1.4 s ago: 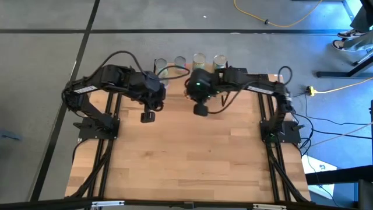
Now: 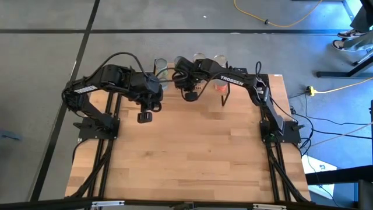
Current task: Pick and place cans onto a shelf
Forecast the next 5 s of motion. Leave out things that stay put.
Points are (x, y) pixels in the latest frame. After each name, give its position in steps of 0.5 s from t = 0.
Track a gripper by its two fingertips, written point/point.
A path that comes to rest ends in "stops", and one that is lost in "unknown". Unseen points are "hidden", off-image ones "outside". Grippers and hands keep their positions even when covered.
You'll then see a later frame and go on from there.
robot's left gripper: (158, 105)/(158, 106) (156, 102)/(157, 103) (147, 95)/(147, 95) (104, 86)/(104, 86) (71, 80)/(71, 80) (55, 78)/(55, 78) (49, 82)/(49, 82) (55, 90)/(55, 90) (57, 95)/(57, 95) (76, 98)/(76, 98) (112, 106)/(112, 106)
robot's right gripper: (182, 88)/(182, 85) (186, 84)/(186, 81) (198, 85)/(198, 85) (237, 92)/(237, 92) (263, 97)/(263, 97) (276, 94)/(276, 94) (278, 96)/(278, 96) (270, 102)/(270, 102) (266, 105)/(266, 105) (256, 110)/(256, 110) (245, 120)/(245, 120)

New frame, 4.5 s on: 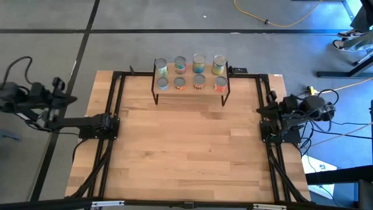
robot's left gripper: (76, 98)/(76, 98) (112, 106)/(112, 106) (129, 115)/(129, 115) (133, 118)/(133, 118) (141, 122)/(141, 122) (146, 124)/(146, 124) stops
robot's right gripper: (256, 110)/(256, 110) (245, 120)/(245, 120) (237, 127)/(237, 127) (236, 131)/(236, 131) stops

